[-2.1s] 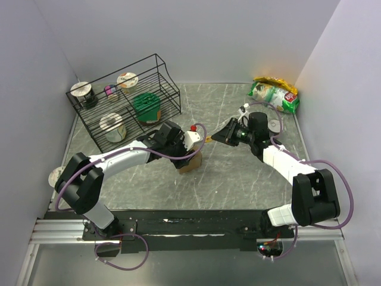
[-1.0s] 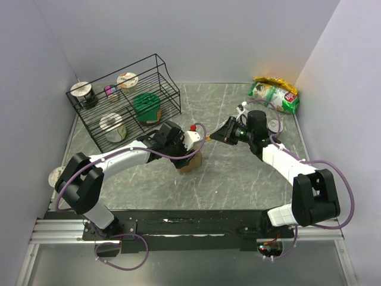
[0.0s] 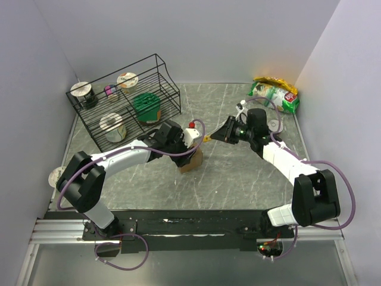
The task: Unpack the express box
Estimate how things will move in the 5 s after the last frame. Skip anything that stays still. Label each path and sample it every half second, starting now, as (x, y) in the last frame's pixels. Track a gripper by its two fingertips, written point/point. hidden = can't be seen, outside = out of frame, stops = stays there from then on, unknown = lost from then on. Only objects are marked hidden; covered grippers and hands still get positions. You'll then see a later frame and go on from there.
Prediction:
brown cardboard box: (189, 159) (186, 155) (183, 153) (182, 154) (186, 154) (201, 141) (212, 146) (205, 152) stops
yellow utility knife: (213, 136) (216, 141) (229, 133) (235, 126) (246, 123) (257, 113) (265, 110) (249, 110) (234, 122) (224, 122) (223, 126)
robot's left gripper: (182, 151)/(189, 161) (179, 148)/(186, 158) (181, 138)/(191, 153) (185, 144)/(195, 157) (186, 151)/(193, 159) (203, 129)/(209, 140) (211, 135)/(218, 146) (195, 141)/(206, 154) (188, 136)/(196, 152) (193, 139)/(201, 154) (199, 140)/(208, 154)
robot's right gripper: (211, 137)/(213, 137) (216, 141)/(217, 141) (227, 129)/(229, 130) (235, 125)/(237, 125) (243, 123)/(245, 123) (257, 111)/(259, 111) (263, 109)/(265, 109) (246, 109)/(248, 109) (232, 124)/(234, 123) (222, 123)/(224, 122) (222, 125)/(224, 125)

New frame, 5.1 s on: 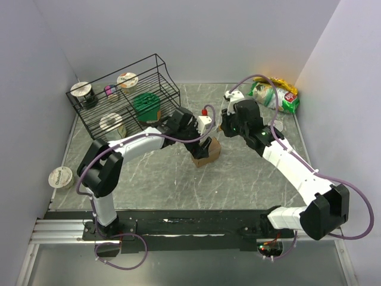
yellow utility knife: (223, 126) (221, 130) (218, 130) (218, 130) (218, 131) (217, 131) hidden hidden (236, 142) (237, 162) (236, 167)
robot's left gripper: (199, 142)/(208, 156) (197, 146)/(207, 159) (197, 146)/(207, 158) (197, 146)/(206, 157) (197, 147)/(206, 157) (198, 148)/(206, 156) (200, 148)/(208, 155) (200, 144)/(210, 153) (194, 139)/(204, 150) (181, 134)/(192, 144) (174, 134)/(186, 145)
robot's right gripper: (222, 126)/(224, 125) (220, 130)/(222, 129) (217, 130)/(219, 129) (217, 129)/(219, 128) (217, 130)/(219, 129) (217, 132)/(218, 131) (219, 136)/(221, 135) (227, 141)/(229, 140) (239, 137)/(240, 135) (234, 163)/(237, 155) (224, 143)/(235, 130)

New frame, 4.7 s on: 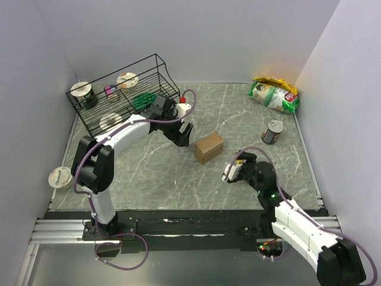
brown cardboard box: (208, 148) (208, 148) (208, 148) (208, 148) (208, 149) (208, 148) (206, 147) (202, 151) (201, 153) stops
robot's left gripper: (177, 135)/(188, 145) (174, 132)/(186, 142) (175, 134)/(187, 143) (180, 132)/(194, 141) (201, 133)/(213, 147) (203, 137)/(212, 150) (203, 138)/(211, 147) (193, 139)/(200, 142) (195, 145)/(202, 146) (191, 144)/(197, 142) (191, 145)/(201, 146)
robot's right gripper: (232, 164)/(238, 151) (219, 143)/(231, 132) (215, 139)/(226, 134) (219, 156)/(229, 153) (229, 150)/(240, 147) (231, 149)/(242, 147) (220, 154)/(229, 150) (215, 151)/(223, 147) (211, 150)/(219, 146) (212, 158)/(219, 153) (214, 162)/(220, 157)

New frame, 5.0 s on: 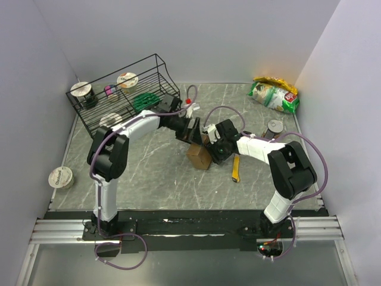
brown cardboard box: (200, 154) (199, 153) (198, 154) (197, 155) (198, 151) (197, 150) (197, 150) (197, 150) (195, 148) (193, 146) (185, 141)
robot's left gripper: (193, 144)/(204, 146) (195, 144)/(206, 148) (193, 144)/(200, 146) (192, 147)/(195, 145) (193, 144)/(194, 141) (186, 143)/(195, 141) (180, 134)/(195, 139) (191, 135)/(207, 143) (192, 138)/(204, 143) (188, 136)/(197, 136) (187, 132)/(193, 128)
robot's right gripper: (214, 162)/(220, 157) (214, 161)/(220, 156) (214, 161)/(220, 156) (216, 163)/(221, 158) (216, 162)/(221, 158) (216, 161)/(221, 157) (222, 152)/(228, 150) (232, 149)/(238, 147) (225, 153)/(230, 152) (207, 151)/(212, 149) (200, 158)/(204, 155)

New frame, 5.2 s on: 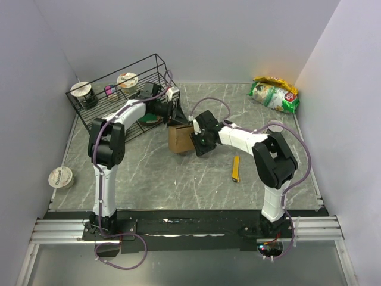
brown cardboard box: (182, 139) (181, 141) (187, 151) stops
robot's left gripper: (186, 129)/(190, 125) (183, 129)/(186, 126) (172, 135)/(183, 136) (156, 138)/(170, 143) (154, 136)/(168, 140) (154, 135)/(168, 139) (154, 135)/(169, 139) (155, 135)/(169, 138) (155, 135)/(169, 138) (160, 141)/(172, 151) (161, 147)/(175, 153)
robot's right gripper: (197, 155)/(202, 153) (199, 157)/(204, 154) (211, 142)/(213, 136) (198, 155)/(196, 150) (192, 154)/(190, 150) (191, 149)/(190, 147) (193, 151)/(191, 149) (192, 149)/(191, 147) (191, 148)/(191, 148) (195, 135)/(195, 135) (203, 136)/(204, 132)

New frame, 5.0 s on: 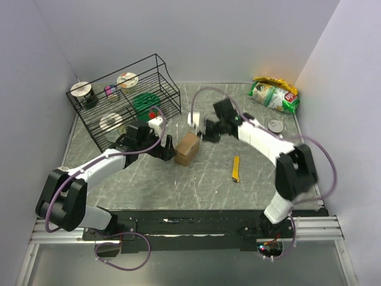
brown cardboard box: (187, 149) (188, 149) (190, 152) (190, 152) (190, 152) (190, 152) (190, 152) (192, 153) (192, 153) (192, 152) (195, 149)
robot's left gripper: (161, 146)/(176, 153) (165, 147)/(177, 157) (163, 133)/(176, 143) (159, 140)/(170, 151) (170, 145)/(178, 158) (166, 147)/(174, 160) (162, 147)/(170, 160) (173, 136)/(178, 148) (162, 144)/(171, 154) (155, 141)/(168, 149) (172, 146)/(180, 159)
robot's right gripper: (203, 140)/(203, 136) (199, 134)/(199, 134) (204, 163)/(204, 163) (206, 154)/(209, 136) (189, 156)/(188, 139) (189, 156)/(188, 140) (189, 152)/(189, 142) (196, 149)/(199, 140) (193, 156)/(193, 139) (197, 155)/(196, 144) (202, 142)/(203, 133)

